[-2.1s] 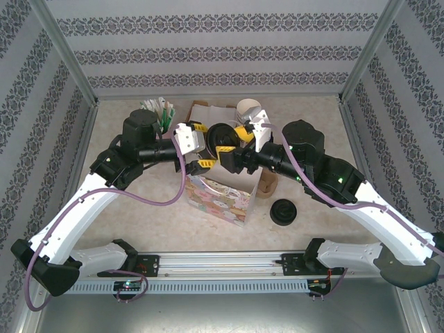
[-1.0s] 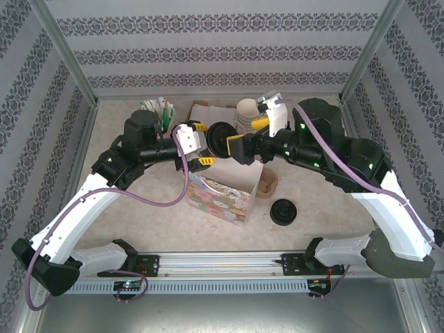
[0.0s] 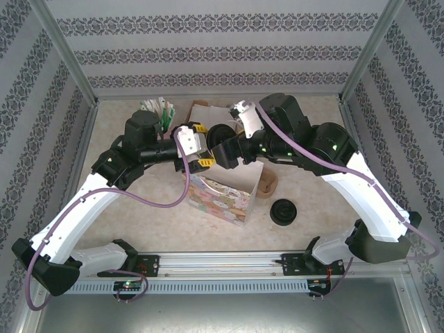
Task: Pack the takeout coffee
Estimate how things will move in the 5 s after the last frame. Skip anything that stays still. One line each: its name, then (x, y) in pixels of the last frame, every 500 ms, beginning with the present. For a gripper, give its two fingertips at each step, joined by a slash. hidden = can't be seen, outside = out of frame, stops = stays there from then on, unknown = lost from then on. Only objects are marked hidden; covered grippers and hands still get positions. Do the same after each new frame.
black lidded coffee cup: (216, 143) (216, 144) (216, 144) (216, 144) (219, 152) (218, 160) (215, 166) (215, 170) (214, 173) (213, 168) (213, 166)
robot's left gripper: (209, 135)/(214, 159) (209, 136)/(214, 160) (208, 137)/(213, 161) (206, 133)/(213, 164) (185, 132)/(200, 166) (163, 139)/(187, 151) (156, 151)/(175, 149) (165, 158)/(180, 155) (174, 159)/(187, 158) (181, 162)/(191, 162) (181, 162)/(192, 162)
robot's right gripper: (215, 151)/(238, 137) (215, 151)/(237, 138) (215, 150)/(233, 139) (217, 148)/(234, 138) (226, 154)/(241, 142) (219, 166)/(230, 150) (215, 170)/(224, 154) (212, 173)/(220, 158) (212, 178)/(220, 163) (212, 166)/(222, 152) (213, 168)/(223, 154)

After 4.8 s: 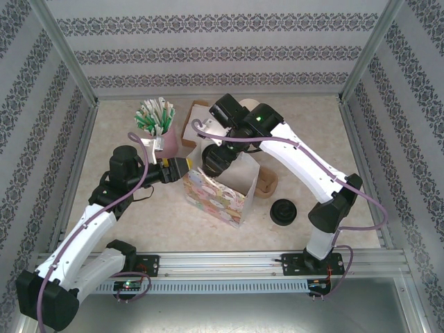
black lidded coffee cup: (214, 163) (212, 171) (210, 175) (210, 178) (210, 180) hidden hidden hidden hidden hidden hidden
robot's left gripper: (181, 162)/(192, 162) (181, 162)/(191, 162) (182, 162)/(191, 162) (182, 162)/(190, 162) (180, 161)/(189, 161) (176, 159)/(186, 159) (172, 158)/(182, 157) (171, 158)/(181, 156) (169, 158)/(179, 156) stops
robot's right gripper: (213, 164)/(224, 150) (211, 175)/(220, 161) (208, 176)/(217, 162) (209, 182)/(218, 168) (208, 185)/(217, 172) (210, 187)/(218, 173) (209, 188)/(218, 174) (208, 186)/(218, 174) (207, 186)/(217, 173) stops

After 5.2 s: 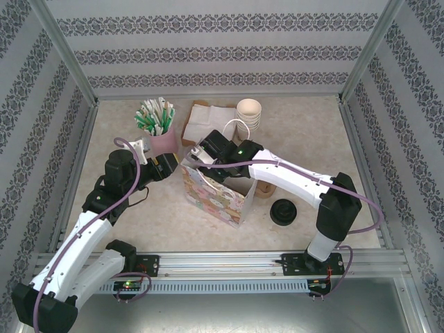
robot's right gripper: (205, 182)/(216, 171) (201, 181)/(212, 169) (202, 180)/(213, 169) (202, 179)/(215, 169) (201, 180)/(216, 170) (204, 185)/(223, 173) (207, 184)/(228, 171) (209, 178)/(228, 168) (214, 176)/(228, 169) (215, 179)/(230, 170) (215, 179)/(230, 169)

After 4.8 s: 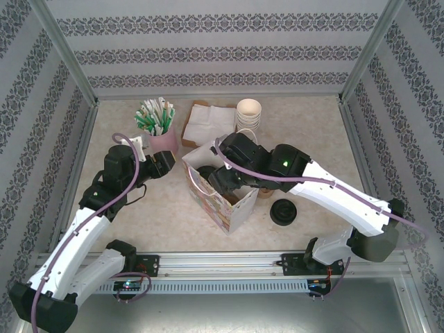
robot's left gripper: (162, 158)/(173, 155) (158, 152)/(171, 149) (149, 116)/(160, 115) (157, 102)/(164, 101) (156, 108)/(162, 107) (158, 112)/(164, 111) (154, 117)/(161, 116) (153, 113)/(161, 113) (149, 106)/(156, 106) (152, 104)/(156, 103) (152, 103)/(157, 103)
robot's right gripper: (215, 179)/(231, 169) (216, 173)/(233, 160) (245, 141)/(267, 131) (267, 144)/(290, 139) (267, 149)/(289, 144) (265, 150)/(286, 145) (262, 151)/(283, 145) stops

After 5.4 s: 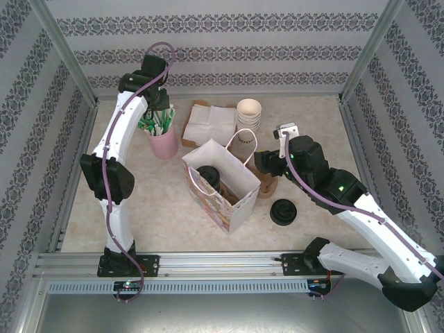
brown stirrer stick: (158, 123) (158, 123) (158, 123) (156, 114) (153, 105) (175, 110) (196, 129) (211, 152) (229, 174) (225, 180) (222, 187)
robot's left gripper: (152, 105)/(157, 105) (155, 106)/(159, 105) (155, 108)/(159, 108) (157, 103)/(157, 103) (148, 88)/(149, 88) (159, 100)/(160, 100) (174, 116)/(175, 116) (198, 135)/(198, 135) (226, 155)/(226, 155) (213, 141)/(228, 150) (170, 124)/(188, 128)
robot's right gripper: (259, 152)/(280, 146) (258, 152)/(280, 146) (258, 152)/(280, 146) (258, 152)/(280, 146) (259, 151)/(281, 145) (263, 147)/(286, 142) (268, 145)/(291, 141) (270, 147)/(293, 143) (271, 148)/(295, 144) (269, 150)/(293, 145) (266, 151)/(283, 150)

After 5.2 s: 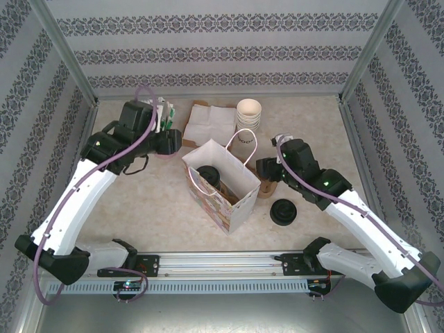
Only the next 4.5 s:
black lidded coffee cup: (207, 182) (206, 182) (200, 182) (196, 181) (194, 180) stops
patterned paper bag: (221, 185) (216, 186) (208, 186) (204, 185) (201, 185) stops
brown stirrer stick: (221, 189) (211, 189) (201, 187) (197, 186) (194, 186) stops
brown pulp cup carrier: (219, 194) (216, 197) (208, 198) (204, 197) (201, 196) stops
robot's left gripper: (162, 137)/(178, 138) (169, 155)/(183, 152) (170, 150)/(183, 146) (159, 142)/(173, 138) (156, 142)/(171, 138) (151, 147)/(165, 142) (144, 154)/(158, 148) stops
robot's right gripper: (260, 163)/(276, 160) (241, 181)/(255, 178) (229, 182)/(243, 180) (218, 182)/(231, 181) (239, 162)/(252, 161) (223, 133)/(229, 133) (208, 127)/(215, 127) (202, 124)/(212, 122) (203, 127)/(215, 124) (205, 127)/(214, 125)

